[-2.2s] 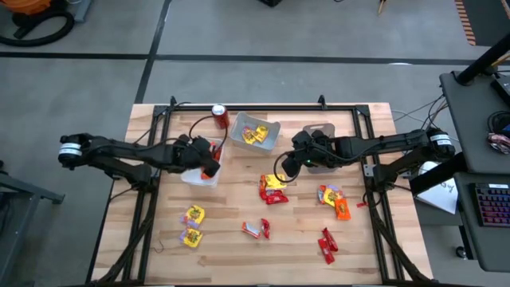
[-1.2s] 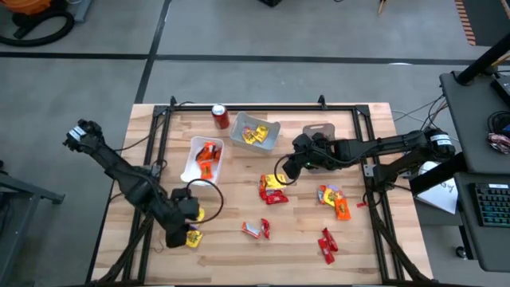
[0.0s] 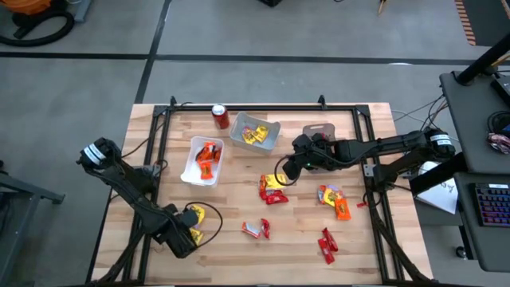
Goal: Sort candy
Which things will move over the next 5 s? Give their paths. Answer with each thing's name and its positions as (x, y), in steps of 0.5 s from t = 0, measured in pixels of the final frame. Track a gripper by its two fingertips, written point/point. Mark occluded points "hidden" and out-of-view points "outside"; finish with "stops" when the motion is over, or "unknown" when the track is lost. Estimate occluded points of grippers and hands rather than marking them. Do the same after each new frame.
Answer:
yellow and purple candy packet: (191, 237) (190, 236) (202, 207) (214, 179) (225, 160) (236, 149) (246, 137) stops
robot's left gripper: (183, 228)/(187, 236) (184, 230)/(187, 235) (186, 235)/(186, 235) (206, 193)/(206, 193) (226, 130)/(226, 130) (240, 125)/(240, 125) (244, 124)/(245, 126) (246, 128)/(247, 131) (239, 148)/(239, 151) (230, 158)/(230, 162) (233, 159)/(233, 163)
robot's right gripper: (287, 156)/(293, 150) (287, 156)/(293, 150) (287, 156)/(293, 150) (287, 156)/(293, 150) (287, 156)/(293, 150) (287, 156)/(293, 150) (287, 157)/(293, 151) (285, 175)/(290, 170) (295, 213)/(301, 209) (323, 232)/(330, 228) (323, 235)/(328, 232)

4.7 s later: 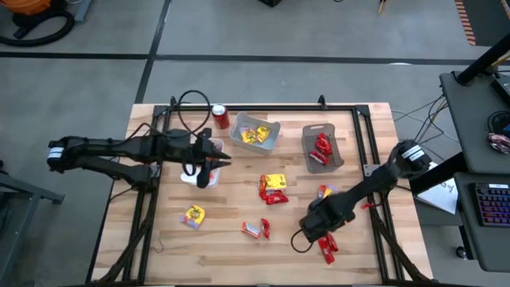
red candy bar: (330, 239) (332, 239) hidden (311, 152) (312, 148) (313, 142) stops
robot's left gripper: (230, 159)/(230, 163) (234, 160)/(234, 164) (235, 169)/(234, 173) (234, 176)/(234, 180) (233, 181)/(233, 185) (231, 183)/(231, 188) (232, 198)/(231, 202) (232, 217)/(231, 222) (237, 222)/(233, 231) (248, 226)/(244, 234) (249, 224)/(247, 231)
robot's right gripper: (323, 234)/(331, 230) (325, 233)/(326, 233) (303, 212)/(303, 211) (288, 157)/(289, 156) (315, 129)/(316, 129) (313, 131)/(319, 128) (301, 137)/(307, 133) (294, 165)/(298, 160) (293, 179)/(297, 173) stops

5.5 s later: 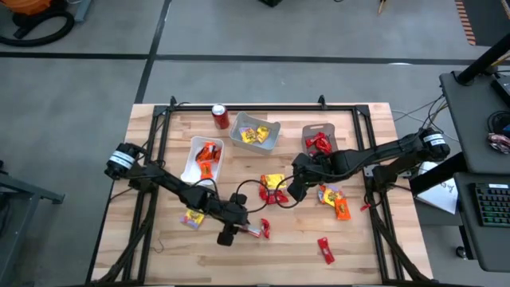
orange and silver candy bar: (251, 230) (252, 232) (250, 234) (236, 208) (197, 162) hidden hidden (194, 166) stops
robot's left gripper: (248, 225)/(246, 232) (248, 232)/(247, 236) (246, 234)/(246, 234) (232, 209)/(232, 209) (192, 158)/(192, 158) (192, 158)/(194, 160) (198, 158)/(202, 164) (221, 176)/(222, 183) (225, 180)/(226, 187) (228, 182)/(229, 189) (232, 183)/(233, 189)
robot's right gripper: (294, 181)/(298, 175) (293, 181)/(298, 176) (293, 181)/(298, 176) (292, 181)/(297, 176) (289, 177)/(294, 172) (288, 175)/(293, 169) (288, 173)/(292, 168) (289, 188)/(290, 180) (286, 190)/(286, 183) (280, 186)/(279, 180) (279, 181)/(279, 181)

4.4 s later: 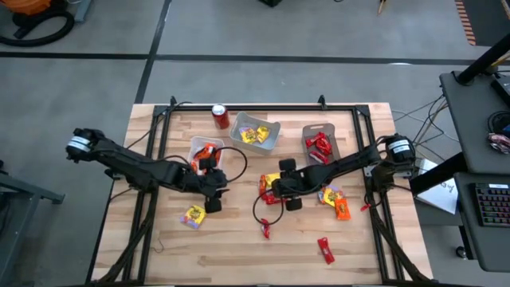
robot's left gripper: (227, 182)/(228, 189) (230, 182)/(230, 189) (250, 185)/(250, 194) (255, 187)/(255, 198) (256, 187)/(256, 198) (256, 187)/(256, 198) (256, 187)/(256, 198) (256, 187)/(256, 198) (262, 181)/(263, 192) (266, 180)/(267, 186) (265, 182)/(265, 182)
robot's right gripper: (281, 187)/(280, 180) (280, 181)/(280, 181) (275, 182)/(275, 182) (284, 184)/(284, 183) (285, 190)/(282, 177) (281, 182)/(280, 172) (278, 178)/(278, 178) (275, 183)/(275, 183) (271, 185)/(271, 185) stops

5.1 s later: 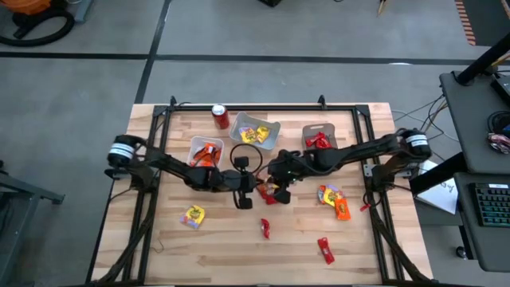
yellow candy packet: hidden (270, 184) (270, 184) (269, 184) (269, 176) (268, 157) (266, 138) (262, 134) (262, 135) (265, 135) (267, 136)
robot's left gripper: (263, 182)/(263, 182) (257, 184)/(257, 184) (258, 187)/(258, 187) (257, 187)/(257, 187) (258, 185)/(258, 185) (250, 182)/(250, 182) (238, 180)/(238, 180) (219, 177)/(219, 177) (218, 178)/(218, 178) (210, 192)/(210, 192) (196, 212)/(196, 212)
robot's right gripper: (268, 182)/(268, 182) (271, 169)/(271, 169) (277, 186)/(277, 185) (270, 186)/(276, 176) (272, 185)/(275, 181) (272, 182)/(272, 182) (272, 141)/(272, 140) (270, 121)/(270, 121) (262, 127)/(265, 121) (266, 144)/(269, 138) (275, 168)/(278, 162)

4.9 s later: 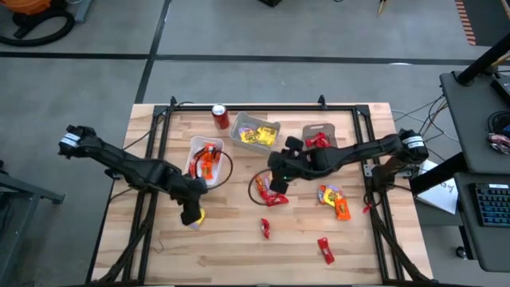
yellow and purple candy packet: (193, 216) (193, 216) (193, 216) hidden hidden (230, 218) (245, 217) (248, 217) (247, 211) (254, 170) (263, 127)
robot's left gripper: (199, 208)/(199, 208) (191, 220)/(191, 221) (193, 214)/(196, 221) (194, 216)/(196, 220) (199, 219)/(199, 220) (229, 220)/(228, 221) (243, 218)/(243, 220) (247, 219)/(246, 220) (247, 215)/(246, 218) (230, 184)/(230, 192) (220, 176)/(221, 183)
robot's right gripper: (272, 164)/(275, 158) (276, 174)/(279, 167) (276, 174)/(279, 167) (278, 175)/(281, 168) (276, 180)/(278, 173) (254, 209)/(253, 201) (250, 220)/(247, 208) (250, 217)/(248, 208) (250, 215)/(250, 215) (253, 165)/(253, 165) (267, 121)/(267, 121)

